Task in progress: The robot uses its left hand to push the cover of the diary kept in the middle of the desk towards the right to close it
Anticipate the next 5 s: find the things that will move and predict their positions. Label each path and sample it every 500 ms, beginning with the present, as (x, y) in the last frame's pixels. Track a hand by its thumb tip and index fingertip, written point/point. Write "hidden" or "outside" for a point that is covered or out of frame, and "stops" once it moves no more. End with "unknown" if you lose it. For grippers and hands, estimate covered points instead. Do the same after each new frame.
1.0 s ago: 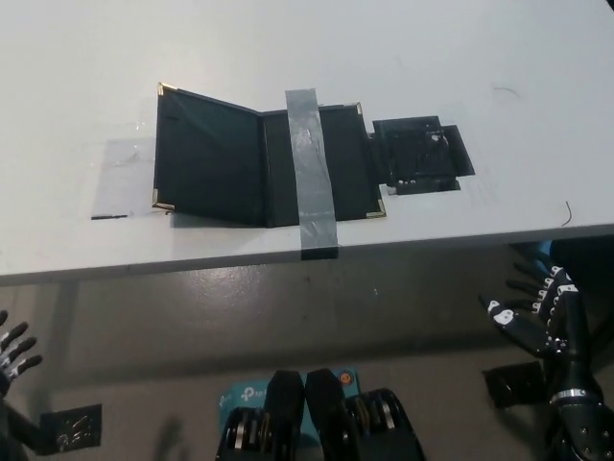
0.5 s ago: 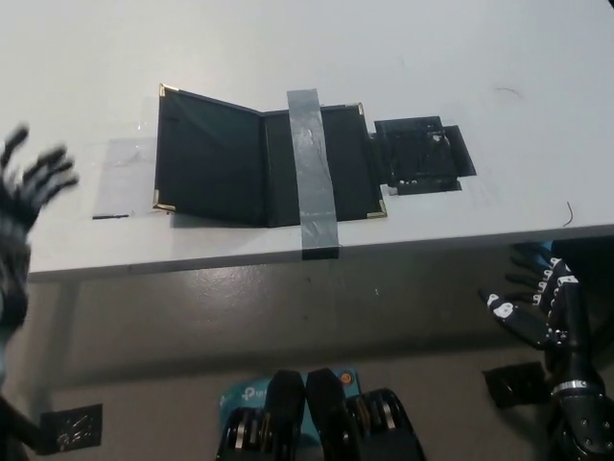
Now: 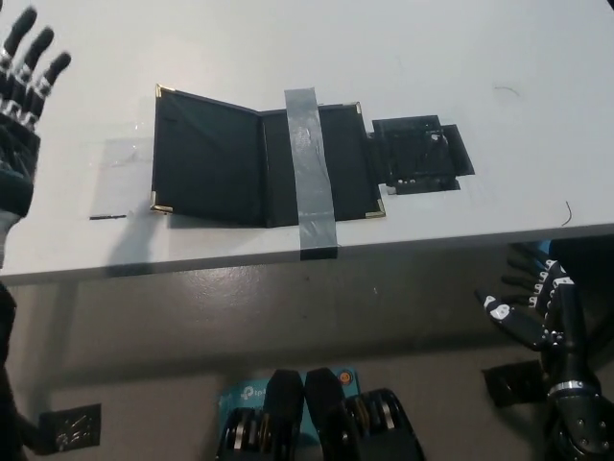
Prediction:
black diary with gold corners: (267, 161) (267, 161) (268, 161) (280, 160) (316, 157) (320, 161) stops
left robot hand: (0, 58)/(2, 2) (0, 173)/(46, 135) (46, 169)/(107, 177) (117, 157)/(170, 168) (211, 150)/(249, 158) (308, 172)/(299, 164) (369, 216)/(337, 177) (305, 276)/(278, 217) (115, 342)/(99, 292) (70, 361)/(62, 329) (16, 346)/(20, 312)
right robot hand: (477, 292)/(511, 245) (476, 292)/(511, 245) (477, 287)/(523, 238) (474, 283)/(522, 229) (472, 278)/(521, 224) (473, 289)/(519, 237) (474, 294)/(517, 244) (476, 292)/(517, 244) (478, 291)/(522, 240) (477, 284)/(523, 232) (481, 291)/(524, 240)

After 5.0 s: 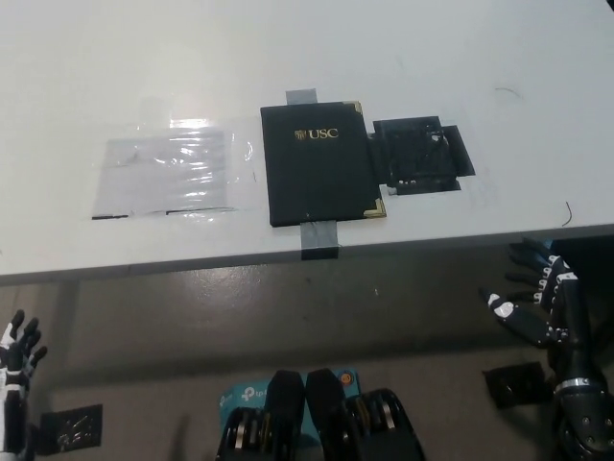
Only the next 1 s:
right robot hand: (481, 291)/(524, 240) (481, 304)/(519, 248) (478, 310)/(515, 248)

